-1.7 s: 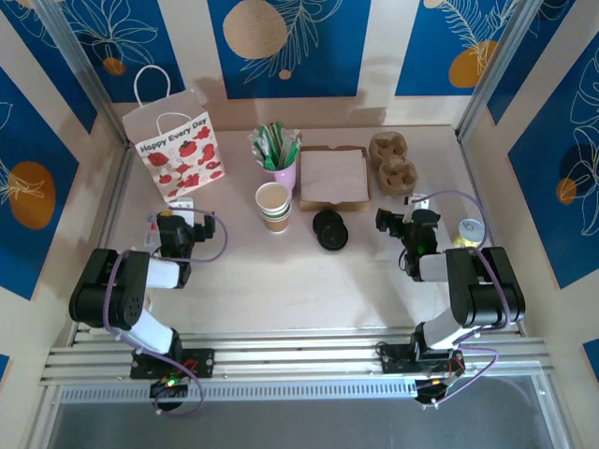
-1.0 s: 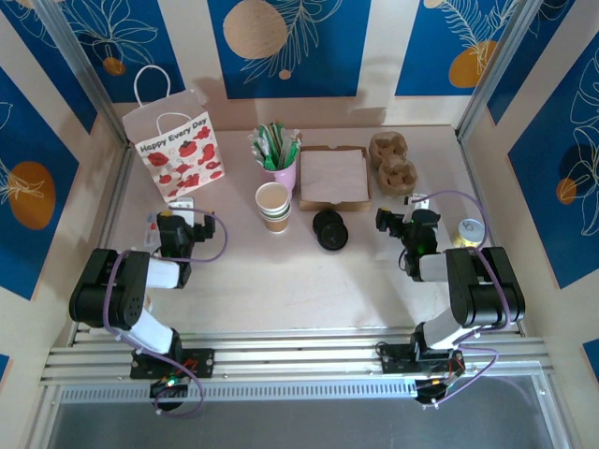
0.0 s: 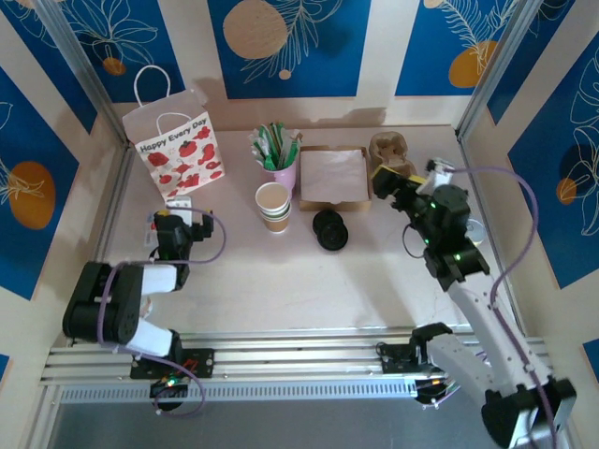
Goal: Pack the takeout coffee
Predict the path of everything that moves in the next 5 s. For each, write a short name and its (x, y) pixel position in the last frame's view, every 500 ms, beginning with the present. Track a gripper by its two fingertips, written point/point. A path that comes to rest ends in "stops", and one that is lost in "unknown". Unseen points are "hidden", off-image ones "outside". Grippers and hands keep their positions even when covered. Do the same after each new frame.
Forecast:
robot's left gripper: (170, 211)/(203, 211) (151, 183)/(179, 169) (224, 174)/(252, 167) (244, 200)/(263, 199) (253, 200)/(262, 199) (258, 195)/(261, 195) (260, 195)/(260, 195) (259, 187)/(260, 187) (256, 207)/(257, 207) stops
robot's right gripper: (381, 169)/(411, 178) (328, 202)/(362, 201) (336, 234)/(371, 228) (334, 250)/(368, 240) (330, 258)/(363, 245) (325, 266)/(358, 251) (322, 269)/(354, 253) (318, 269)/(349, 251) (305, 236)/(333, 235) (290, 227)/(311, 238) (283, 220)/(300, 233)

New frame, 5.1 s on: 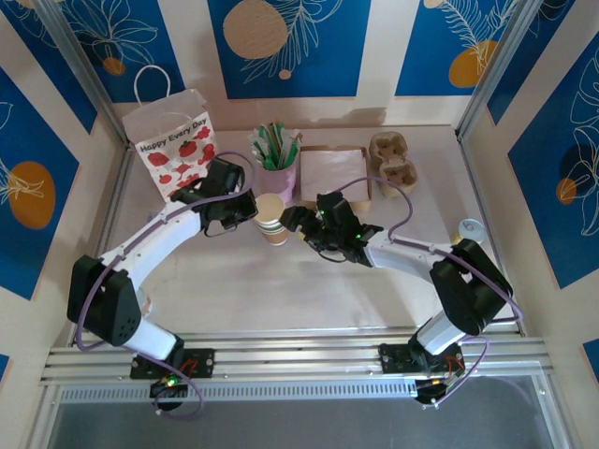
green paper cup: (271, 213) (270, 207) (266, 187) (260, 180) (266, 206) (281, 246) (289, 269) stops
stack of paper cups: (272, 223) (272, 219) (272, 211) (272, 206) stops
robot's left gripper: (253, 211)/(253, 211) (251, 208)/(251, 207) (250, 199)/(250, 199) (239, 165)/(239, 165) (248, 228)/(248, 228) (269, 258)/(269, 258) (274, 261)/(275, 261) (260, 242)/(274, 244) (210, 221)/(230, 224) (185, 219)/(206, 224) (179, 226)/(200, 230)
robot's right gripper: (282, 220)/(299, 233) (278, 223)/(296, 235) (281, 230)/(302, 241) (287, 226)/(314, 233) (323, 233)/(356, 235) (323, 242)/(354, 240) (322, 243)/(350, 239) (322, 240)/(348, 236) (324, 240)/(348, 235) stops

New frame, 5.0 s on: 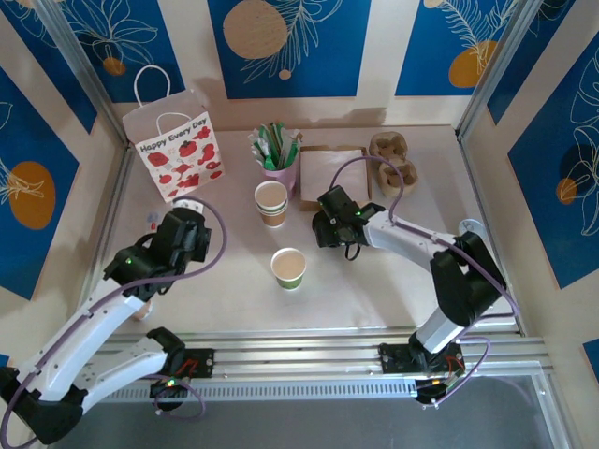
black cup lid: (332, 233) (322, 238) (304, 251) (292, 257) (289, 261) stops
robot's left gripper: (179, 226)/(200, 230) (177, 226)/(199, 230) (176, 227)/(198, 230) (177, 228)/(199, 231) (177, 228)/(200, 231) (176, 228)/(199, 232) (176, 229)/(200, 232) (176, 229)/(200, 232) (177, 229)/(200, 232) (177, 229)/(201, 232) (189, 233)/(216, 238)
robot's right gripper: (325, 236)/(346, 232) (319, 246)/(340, 238) (299, 259)/(319, 248) (285, 264)/(303, 251) (284, 267)/(302, 252) (284, 271)/(302, 255) stops

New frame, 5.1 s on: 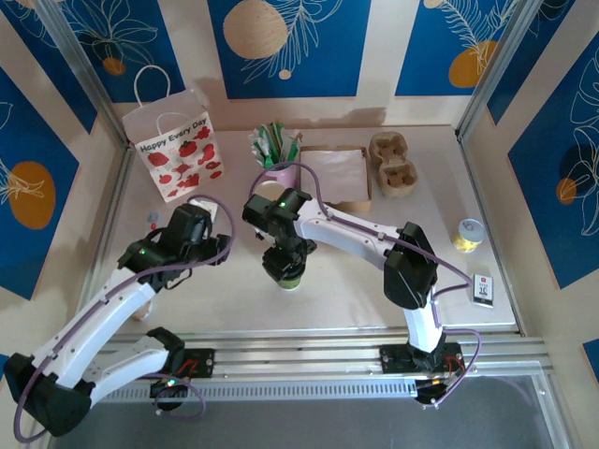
green paper cup: (289, 269) (288, 266) (288, 266) (288, 266) (287, 266) (285, 266) (284, 267) (284, 267) (284, 267) (292, 266) (328, 256)
black cup lid: (288, 264) (287, 259) (287, 259) (287, 260) (287, 260) (285, 260) (284, 260) (284, 261) (284, 261) (291, 259) (328, 249)
robot's left gripper: (196, 235)/(222, 240) (225, 243)/(248, 245) (232, 250)/(253, 249) (246, 253)/(265, 250) (256, 251)/(271, 248) (264, 249)/(272, 247) (258, 250)/(270, 247) (243, 226)/(262, 221) (219, 228)/(241, 224) (190, 230)/(217, 229) (188, 238)/(214, 237)
robot's right gripper: (283, 274)/(302, 256) (280, 268)/(300, 249) (281, 262)/(300, 245) (287, 257)/(294, 252) (290, 254)/(293, 252) (288, 256)/(290, 254) (287, 256)/(290, 254) (285, 252)/(294, 248) (279, 263)/(304, 246) (276, 269)/(298, 252) (280, 265)/(299, 251)

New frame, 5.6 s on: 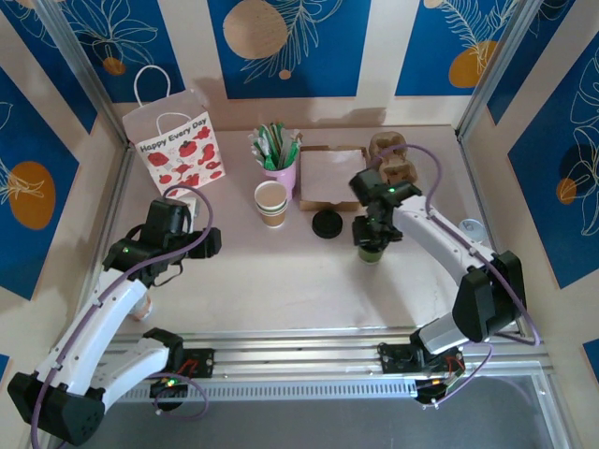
green paper cup: (372, 244) (410, 225) (418, 220) stops
black cup lid: (373, 237) (412, 217) (422, 213) stops
robot's right gripper: (363, 240)/(385, 236) (410, 216)/(431, 223) (413, 210)/(436, 220) (411, 206)/(438, 219) (383, 166)/(408, 174) (380, 166)/(402, 170) (402, 166)/(422, 174) (403, 170)/(421, 176) stops

